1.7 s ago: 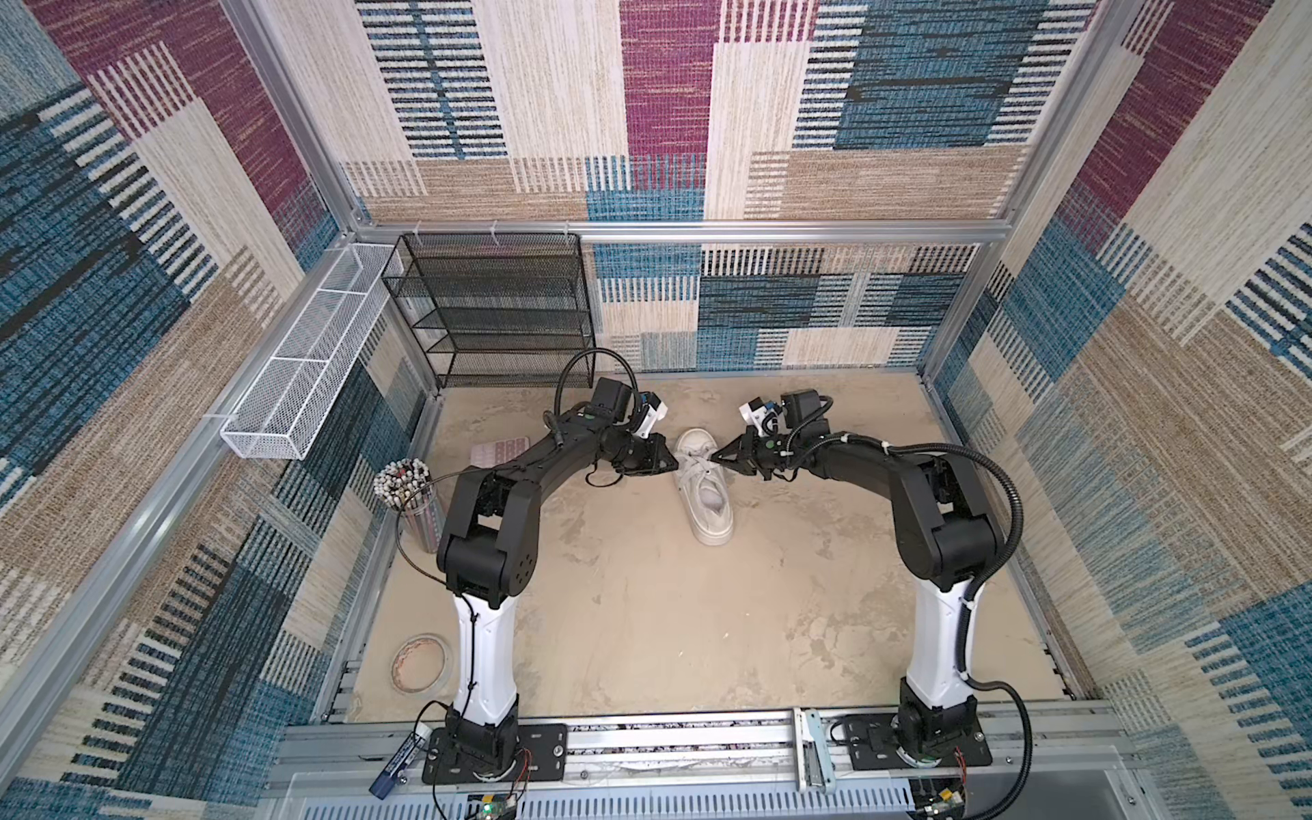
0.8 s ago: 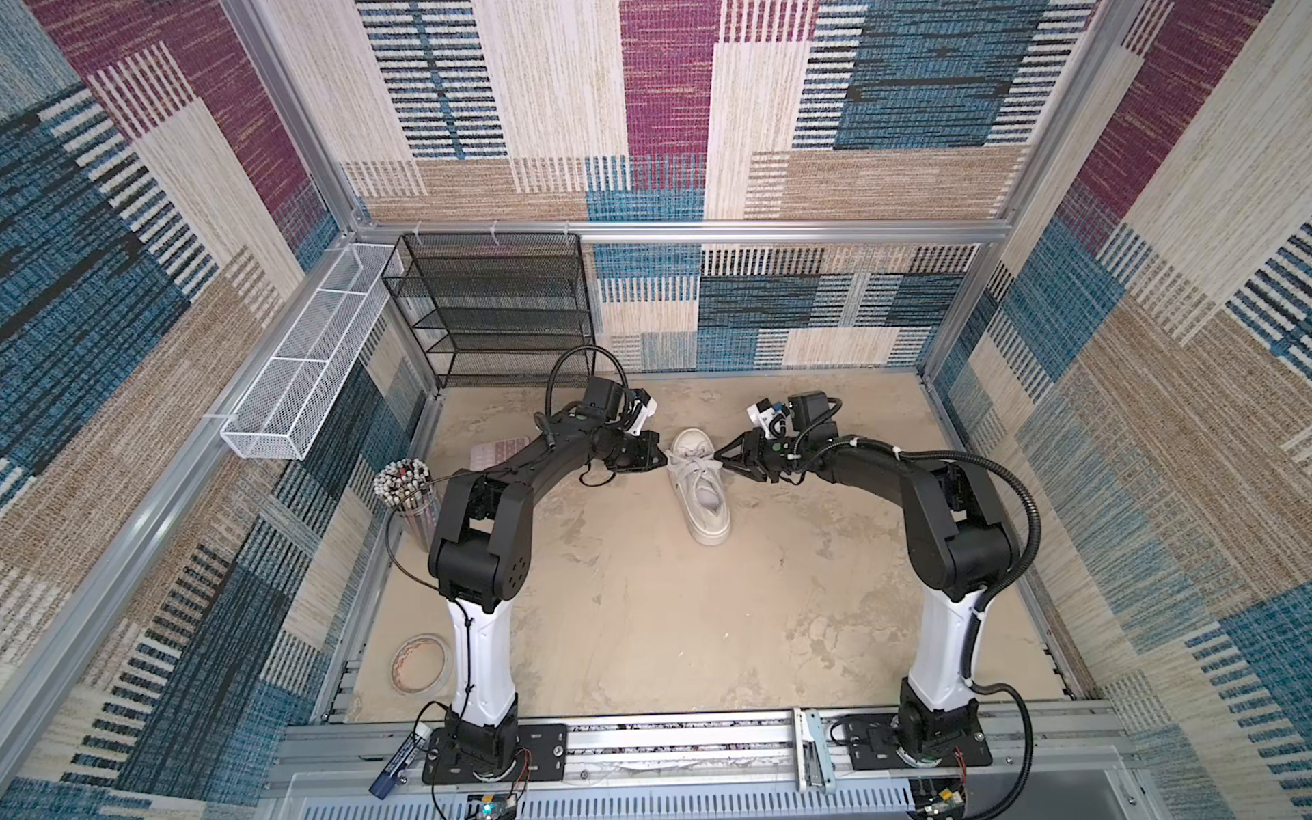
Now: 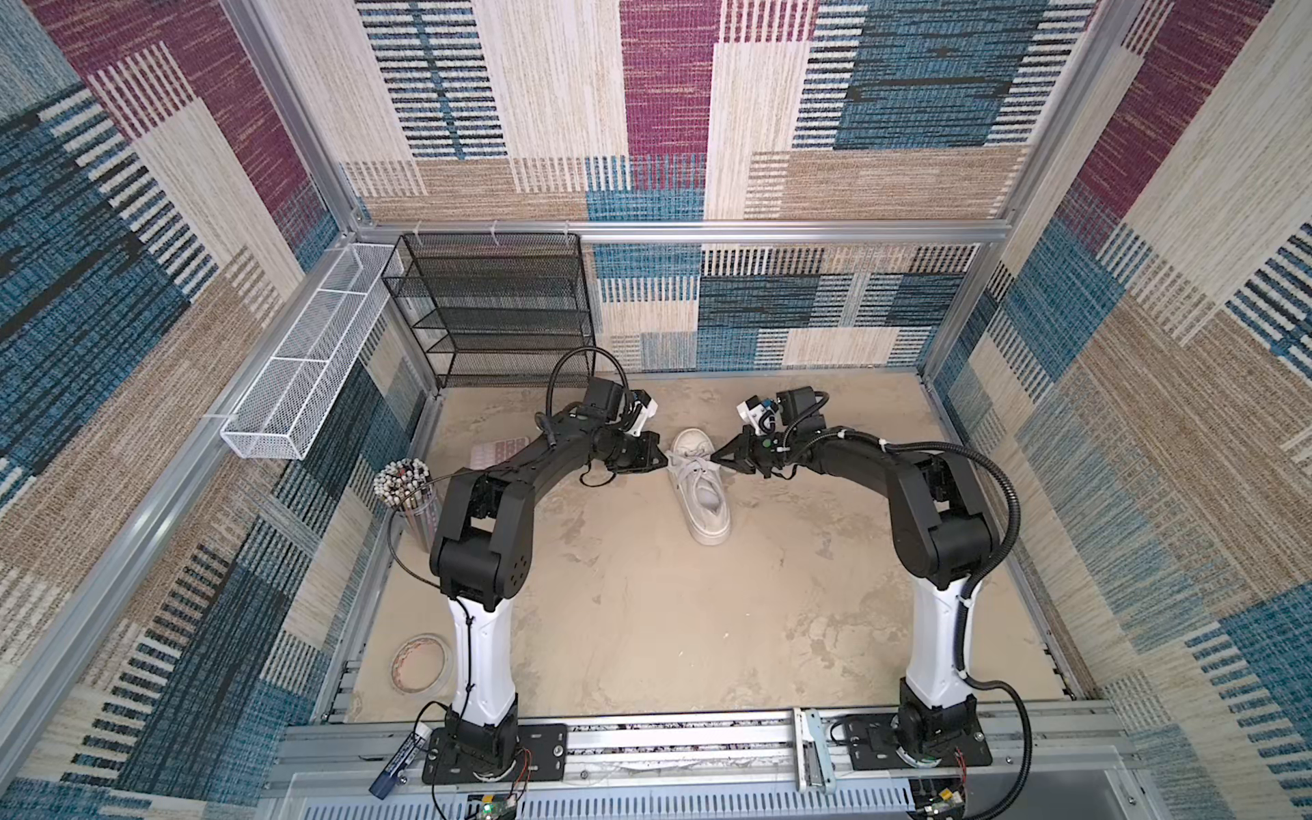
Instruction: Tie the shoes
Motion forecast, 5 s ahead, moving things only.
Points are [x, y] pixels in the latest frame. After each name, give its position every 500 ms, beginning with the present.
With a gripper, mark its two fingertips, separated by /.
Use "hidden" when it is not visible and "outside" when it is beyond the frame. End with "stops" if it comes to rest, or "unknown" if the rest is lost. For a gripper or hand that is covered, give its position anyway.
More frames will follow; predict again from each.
robot's left gripper: [666, 463]/[666, 463] [654, 459]/[655, 459] [645, 463]/[661, 462] [656, 469]/[667, 467] [651, 462]/[651, 462] [634, 464]/[634, 464] [625, 470]/[649, 472] [647, 460]/[662, 458] [662, 465]/[677, 461] stops

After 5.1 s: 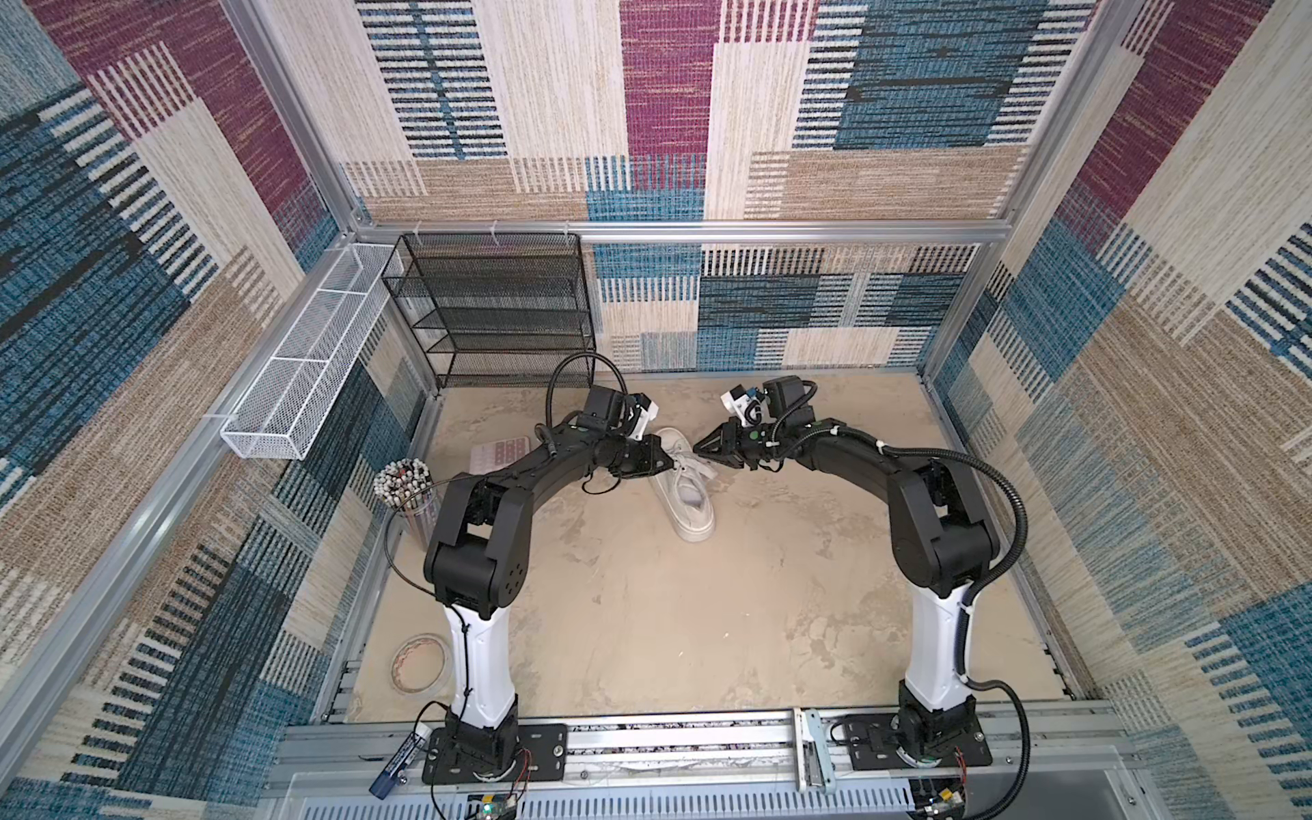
robot's left gripper: [672, 465]/[674, 465] [670, 467]/[670, 467] [660, 481]/[660, 481] [647, 501]/[648, 501] [635, 499]/[653, 498] [640, 451]/[662, 450] [669, 438]/[690, 442] [670, 447]/[691, 453] [672, 454]/[690, 461] stops

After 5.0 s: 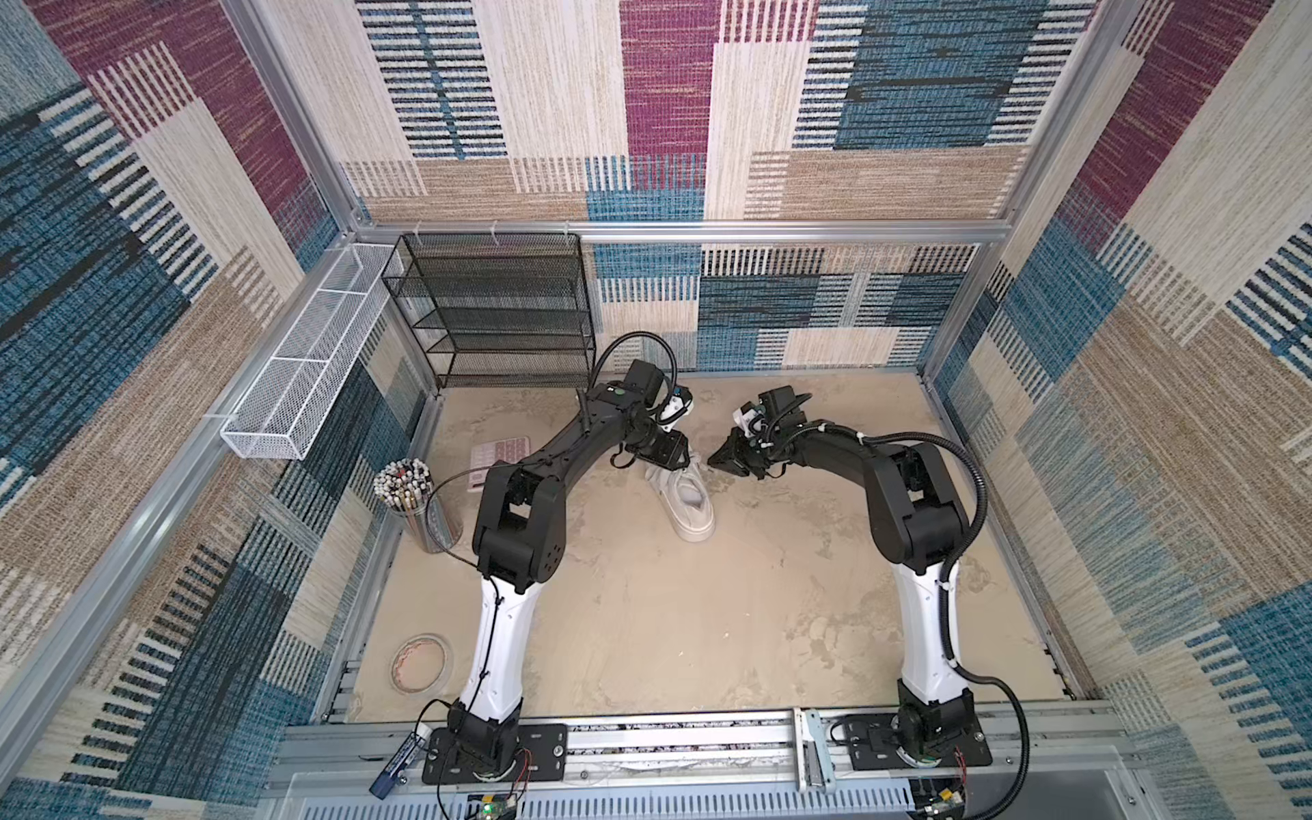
robot's right gripper: [707, 462]/[710, 464] [694, 496]/[698, 499] [696, 489]/[701, 494] [693, 470]/[699, 475] [688, 475]/[694, 481] [686, 476]/[686, 476] [689, 471]/[689, 471] [690, 470]/[690, 470] [700, 465]/[700, 465] [709, 462]/[709, 462] [716, 462]/[716, 463]

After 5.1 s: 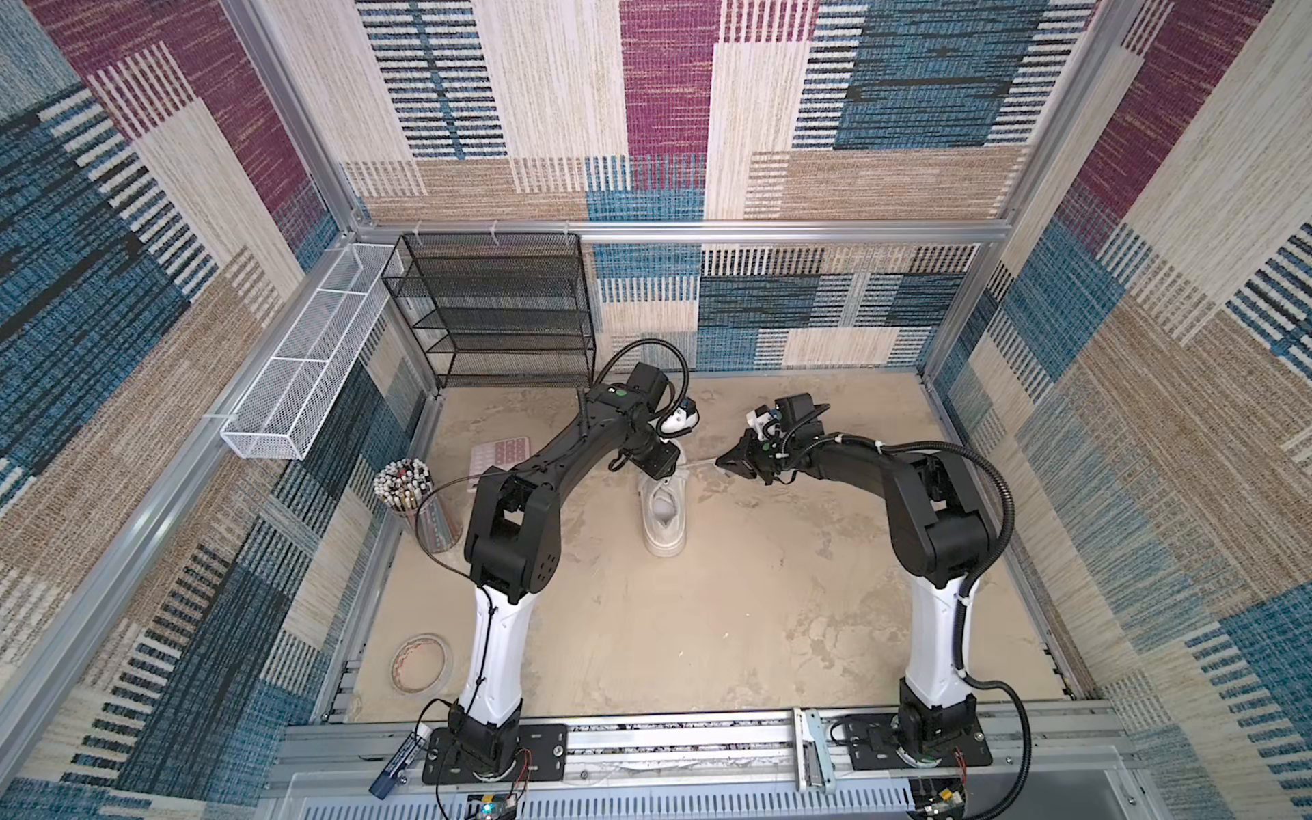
robot's left gripper: [658, 463]/[672, 473] [658, 462]/[672, 473] [655, 460]/[675, 474] [639, 447]/[663, 456] [632, 456]/[654, 454] [641, 458]/[657, 455] [649, 456]/[652, 456] [649, 453]/[649, 453] [644, 456]/[644, 456] [628, 460]/[629, 460] [620, 475]/[620, 475]
robot's right gripper: [717, 462]/[718, 462] [726, 462]/[726, 462] [726, 451]/[733, 459] [734, 453]/[743, 462] [698, 466]/[705, 475] [689, 473]/[696, 483] [682, 468]/[687, 477] [682, 472]/[684, 476] [686, 476]/[687, 476] stops

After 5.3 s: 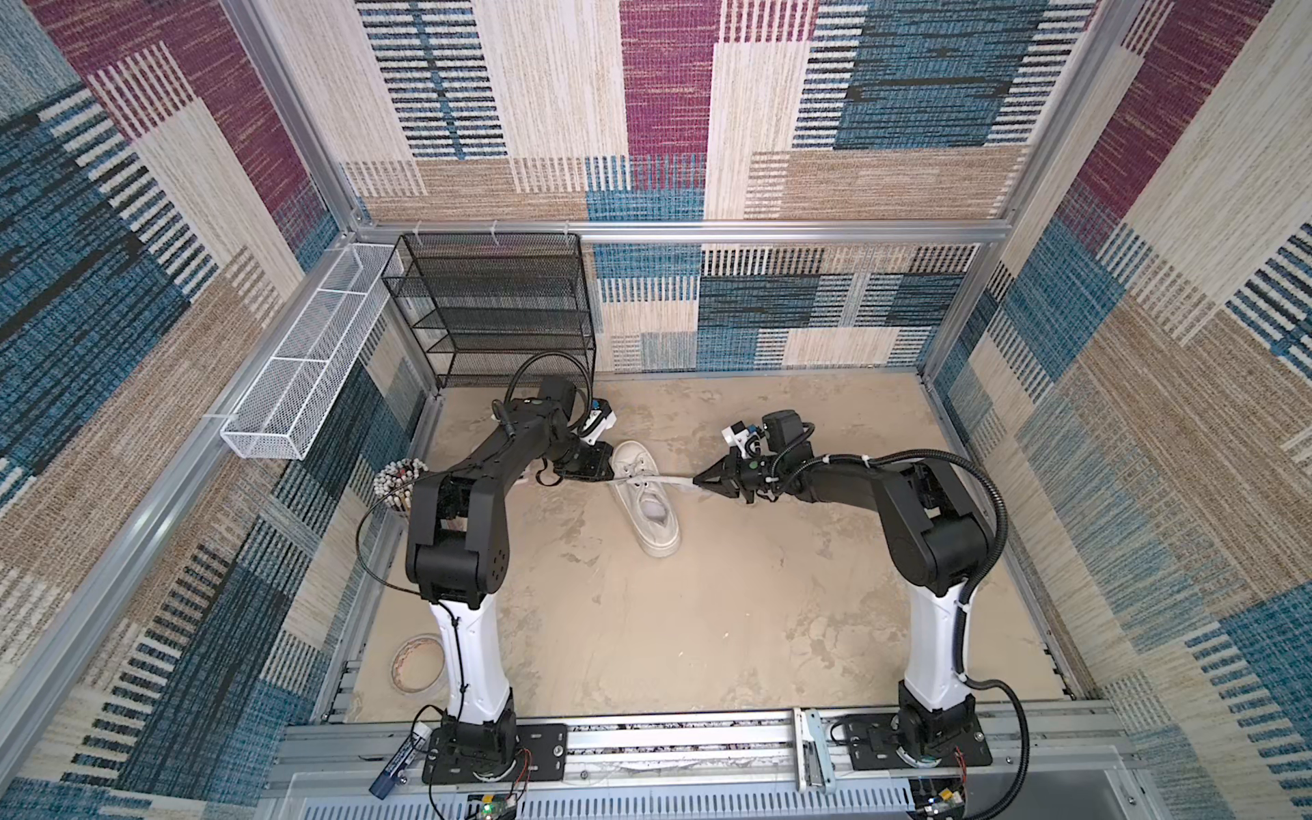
robot's left gripper: [610, 477]/[610, 477] [606, 479]/[606, 479] [605, 478]/[605, 478] [594, 476]/[607, 481] [593, 463]/[612, 465] [616, 476]/[634, 472] [619, 480]/[636, 476] [624, 479]/[640, 475] [629, 479]/[641, 477] [633, 481]/[637, 480] [625, 485]/[626, 485]
robot's right gripper: [696, 481]/[696, 481] [696, 483]/[696, 483] [697, 484]/[698, 484] [697, 477]/[704, 485] [689, 456]/[698, 463] [653, 462]/[655, 464] [641, 473]/[643, 474] stops

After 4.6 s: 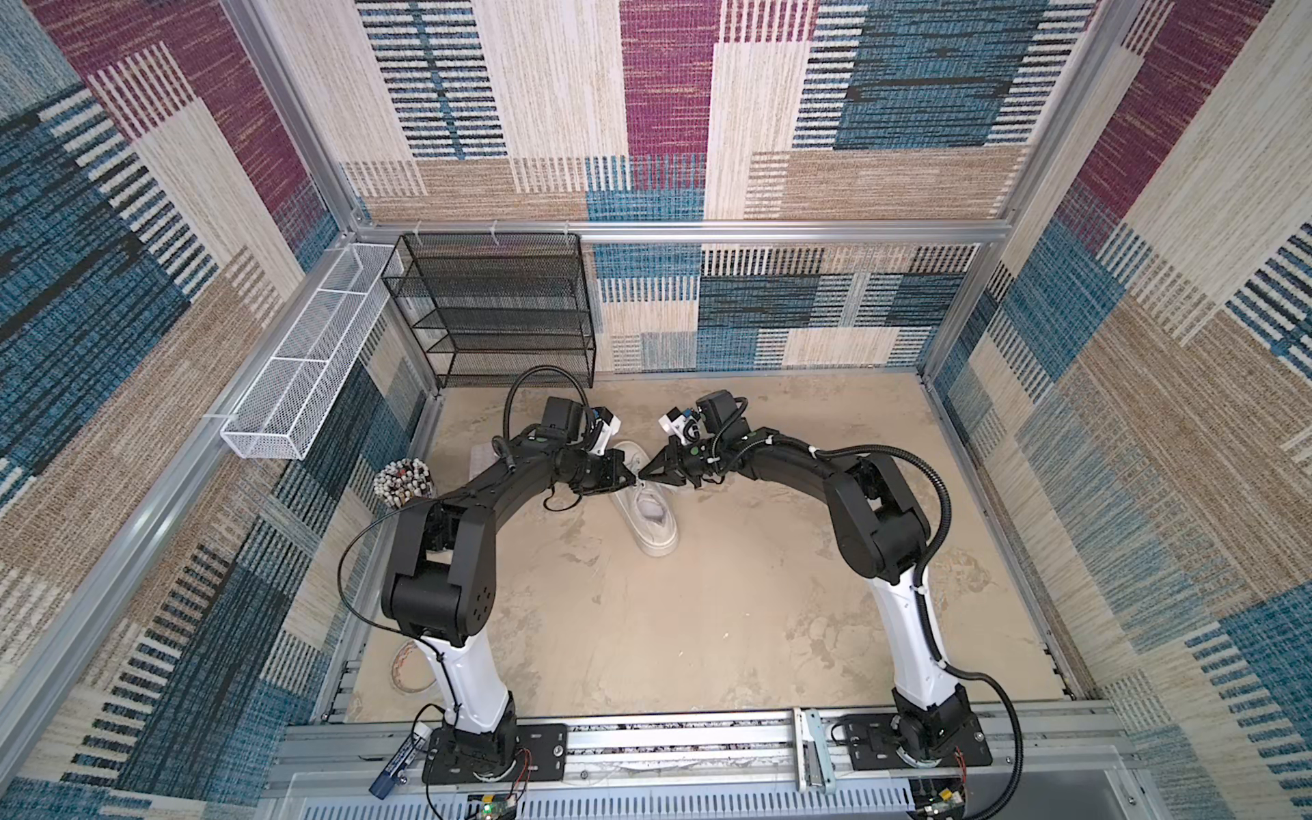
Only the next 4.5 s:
robot's left gripper: [634, 481]/[635, 481] [623, 489]/[623, 489] [620, 504]/[620, 504] [615, 511]/[616, 511] [606, 521]/[606, 521] [601, 523]/[608, 523] [593, 504]/[616, 499] [606, 493]/[627, 486] stops
robot's right gripper: [639, 476]/[640, 476] [639, 476]/[640, 476] [640, 475]/[640, 475] [639, 476]/[639, 476] [638, 480]/[638, 480] [637, 477]/[638, 478] [651, 454]/[659, 460] [656, 460]/[666, 467] [656, 469]/[664, 476] [652, 473]/[654, 475]

